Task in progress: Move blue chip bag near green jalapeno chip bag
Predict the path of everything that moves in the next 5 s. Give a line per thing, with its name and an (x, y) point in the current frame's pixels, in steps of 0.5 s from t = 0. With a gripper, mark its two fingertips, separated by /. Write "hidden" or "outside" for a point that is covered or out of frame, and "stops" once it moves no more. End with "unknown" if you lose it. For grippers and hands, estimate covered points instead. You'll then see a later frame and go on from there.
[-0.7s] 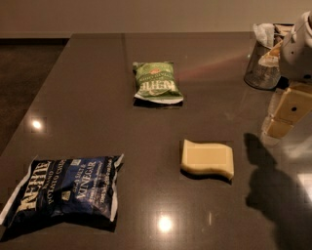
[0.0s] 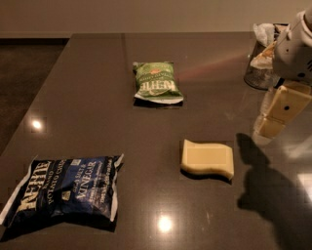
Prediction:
blue chip bag: (65, 189) (65, 189) (65, 189) (65, 189) (65, 189) (65, 189) (65, 189) (62, 182) (75, 161) (98, 133) (128, 105)
robot gripper: (259, 141)/(252, 64) (218, 156)/(215, 74) (176, 172)/(177, 85) (126, 202)/(128, 111) (95, 227)/(98, 136) (81, 232)/(85, 147) (76, 227)/(80, 161) (80, 202)/(83, 175) (94, 170)/(95, 157) (114, 138)/(116, 127) (139, 112)/(141, 101)

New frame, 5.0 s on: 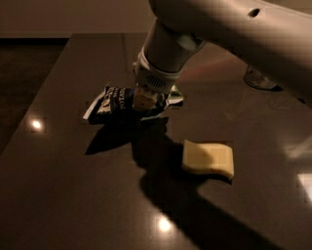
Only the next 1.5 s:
blue chip bag: (128, 105) (138, 105) (148, 105) (154, 105)
robot gripper: (139, 112)/(141, 101) (147, 111)/(148, 100) (154, 110)/(155, 99) (159, 110)/(160, 99)

